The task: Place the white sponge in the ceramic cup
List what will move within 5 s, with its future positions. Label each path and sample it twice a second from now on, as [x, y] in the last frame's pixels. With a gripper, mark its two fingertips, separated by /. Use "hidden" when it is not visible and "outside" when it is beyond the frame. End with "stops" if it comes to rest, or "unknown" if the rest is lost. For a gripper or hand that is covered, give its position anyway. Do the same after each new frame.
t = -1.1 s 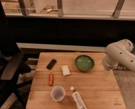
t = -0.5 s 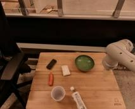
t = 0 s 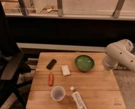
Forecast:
white sponge: [66, 71] [66, 71] [66, 71] [66, 71] [66, 71] [66, 71] [66, 71] [66, 71] [66, 71] [65, 70] [66, 68]
robot's right gripper: [105, 78]/[101, 65] [105, 78]/[101, 65] [104, 77]/[101, 65] [95, 72]/[90, 60] [83, 70]/[78, 58] [79, 71]/[74, 60] [73, 74]/[67, 65] [71, 76]/[66, 67] [68, 78]/[63, 68] [67, 76]/[63, 70] [66, 71]/[66, 70]

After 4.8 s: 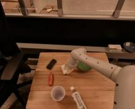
white sponge: [66, 69] [67, 66] [67, 63] [69, 64] [68, 66] [61, 80] [59, 84] [57, 90] [58, 94] [60, 94] [60, 94]
robot's right gripper: [66, 73]/[65, 70] [68, 69]/[67, 68] [69, 67]/[69, 66] [72, 69]/[71, 68] [71, 70]/[71, 69] [66, 82]/[65, 81] [63, 86]/[63, 85] [62, 93]/[61, 92] [63, 99]/[59, 93] [70, 105]/[59, 89] [71, 104]/[59, 87]

